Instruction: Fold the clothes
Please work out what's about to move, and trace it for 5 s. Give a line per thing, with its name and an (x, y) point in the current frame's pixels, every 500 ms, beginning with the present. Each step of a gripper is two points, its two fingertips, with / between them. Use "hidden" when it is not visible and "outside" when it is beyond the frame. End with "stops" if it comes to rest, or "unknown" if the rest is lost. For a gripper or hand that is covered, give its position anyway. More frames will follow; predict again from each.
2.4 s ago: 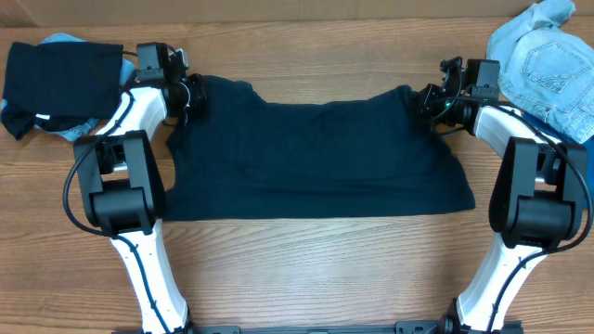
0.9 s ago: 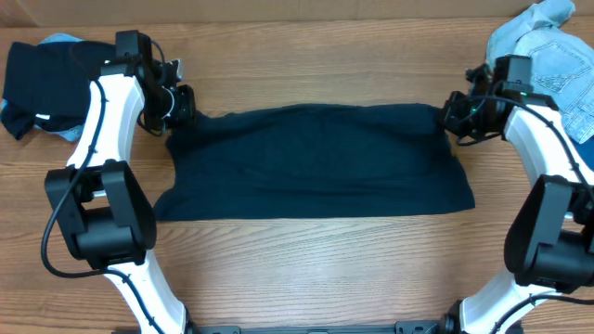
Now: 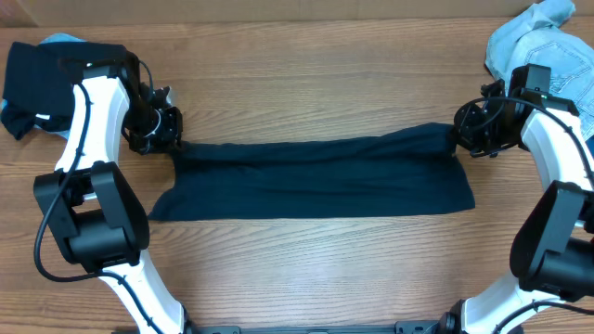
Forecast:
robot's left gripper: (183, 150)/(184, 150) (184, 165)/(184, 165) (179, 150)/(182, 149) (176, 141)/(181, 139) (176, 140)/(181, 139) (176, 139)/(181, 138) (175, 137)/(180, 136) (175, 135)/(180, 133) stops
robot's right gripper: (446, 135)/(449, 137) (449, 145)/(460, 152) (448, 127)/(460, 134) (436, 117)/(456, 128) (439, 130)/(457, 140) (442, 132)/(453, 138) (445, 147)/(445, 147) (465, 156)/(466, 156) (473, 161)/(482, 166) (424, 133)/(440, 141) (427, 160)/(435, 163)

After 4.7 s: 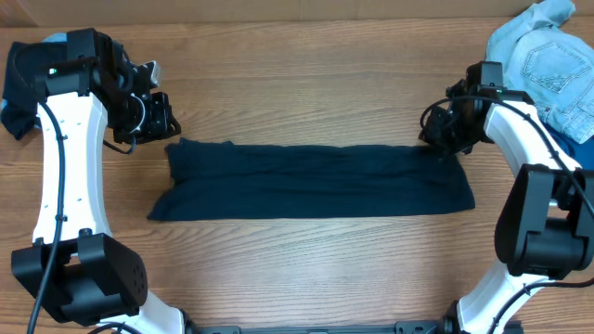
robot's left gripper: (174, 133)/(180, 131) (174, 132)/(180, 131) (173, 131)/(180, 129) (173, 131)/(181, 129) (173, 131)/(181, 129) (172, 132)/(182, 129) (171, 131)/(182, 128) (173, 123)/(187, 120) (199, 121)/(217, 119) (182, 139)/(201, 134) (170, 141)/(191, 134)
robot's right gripper: (420, 140)/(429, 144) (436, 158)/(444, 161) (436, 131)/(448, 136) (431, 186)/(441, 191) (437, 149)/(448, 154) (426, 172)/(436, 177) (428, 185)/(438, 190) (408, 153)/(420, 158) (403, 147)/(419, 154) (389, 151)/(406, 157) (389, 154)/(406, 161)

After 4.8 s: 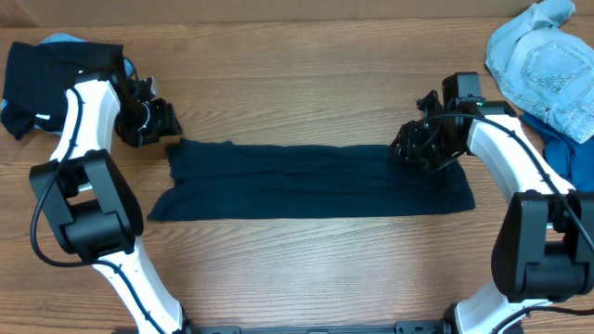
robot's left gripper: (162, 140)/(184, 132) (175, 139)/(193, 133) (186, 139)/(189, 138) (187, 146)/(187, 146) (178, 136)/(178, 136) (180, 167)/(180, 167) (166, 178)/(172, 176) (184, 158)/(190, 156) (238, 162)/(241, 162) (241, 181)/(241, 181) (244, 190)/(245, 190)

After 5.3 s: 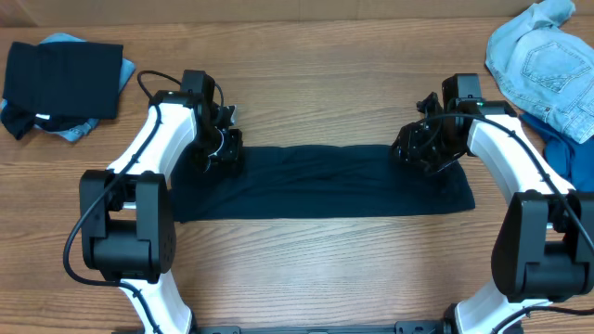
robot's left gripper: (233, 164)/(243, 163) (236, 169)/(246, 169) (234, 171)/(244, 174) (240, 174)/(247, 176) (242, 185)/(242, 185) (279, 194)/(281, 195) (264, 192)/(267, 193) (221, 183)/(229, 183) (172, 182)/(190, 175) (184, 187)/(199, 181) (193, 176)/(193, 176)

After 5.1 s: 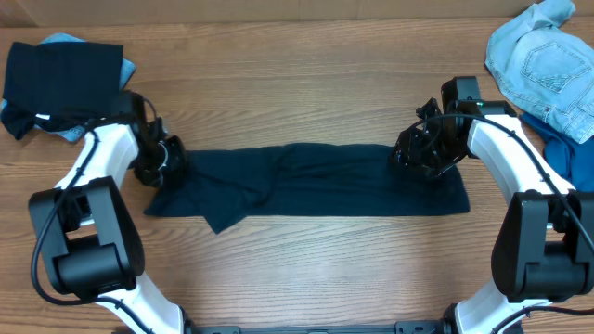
dark navy garment: (309, 182) (303, 180) stops
robot's left gripper: (186, 172)/(186, 172) (179, 163)/(184, 159) (175, 165)/(183, 158) (182, 157)/(188, 151) (182, 157)/(188, 150) (183, 155)/(193, 145) (183, 157)/(183, 157) (167, 137)/(168, 137) (155, 143)/(167, 131) (203, 144)/(211, 137) (232, 155)/(236, 153)
robot's right gripper: (388, 160)/(408, 168) (388, 159)/(408, 167) (388, 160)/(409, 168) (395, 167)/(409, 172) (397, 181)/(404, 185) stops

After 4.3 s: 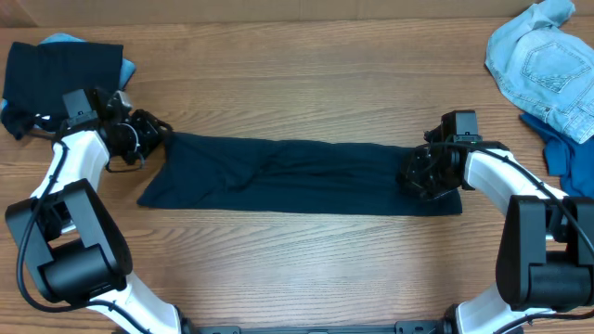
dark navy garment: (299, 175) (302, 176) (303, 176) (303, 176) (303, 176) (303, 176) (307, 176) (313, 172) stops
robot's left gripper: (166, 138)/(174, 129) (235, 144)/(240, 142) (234, 165)/(238, 163) (239, 184)/(243, 183) (231, 179)/(236, 178) (220, 172)/(226, 172) (235, 199)/(239, 199) (234, 156)/(242, 156) (223, 188)/(228, 188) stops
robot's right gripper: (398, 179)/(405, 183) (398, 179)/(405, 183) (398, 179)/(404, 183) (398, 179)/(405, 183) (398, 179)/(404, 183) (398, 179)/(404, 183) (398, 179)/(404, 183) (403, 173)/(407, 175) (420, 140)/(426, 144) (425, 140)/(448, 152) (433, 149)/(446, 156)

